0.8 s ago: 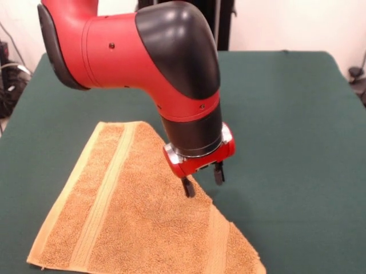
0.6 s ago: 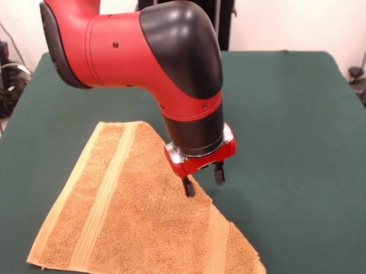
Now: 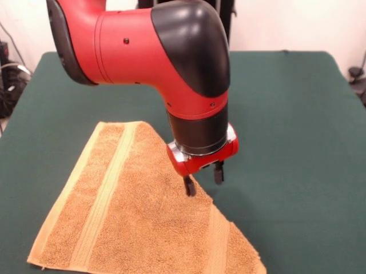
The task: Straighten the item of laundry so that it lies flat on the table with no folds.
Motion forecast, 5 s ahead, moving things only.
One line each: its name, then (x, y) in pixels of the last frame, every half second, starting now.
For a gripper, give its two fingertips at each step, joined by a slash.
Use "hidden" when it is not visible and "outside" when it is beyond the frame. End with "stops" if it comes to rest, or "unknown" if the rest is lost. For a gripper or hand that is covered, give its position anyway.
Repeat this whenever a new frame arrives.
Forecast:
robot gripper: (192, 195)/(220, 183) (197, 190)/(206, 187) (203, 189)/(212, 186) (218, 181)/(227, 177) (244, 159)/(253, 156) (233, 177)/(243, 174) (216, 195)/(245, 182) (216, 195)/(244, 183) (222, 174)/(254, 161) (229, 136)/(266, 120) (187, 129)/(226, 117)

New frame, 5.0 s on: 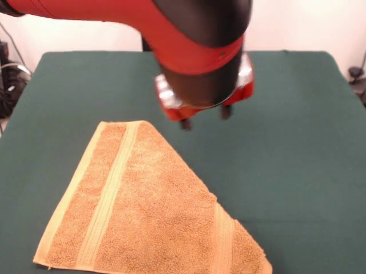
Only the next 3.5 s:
orange towel: (144, 208) (144, 208) (144, 208) (144, 208) (146, 209) (152, 210) (156, 210) (164, 211)
robot gripper: (187, 129)/(226, 117) (151, 143)/(188, 131) (146, 174)/(181, 162) (154, 211)/(189, 199) (189, 208)/(220, 193) (208, 206)/(239, 191) (213, 207)/(244, 192) (222, 208)/(251, 195)

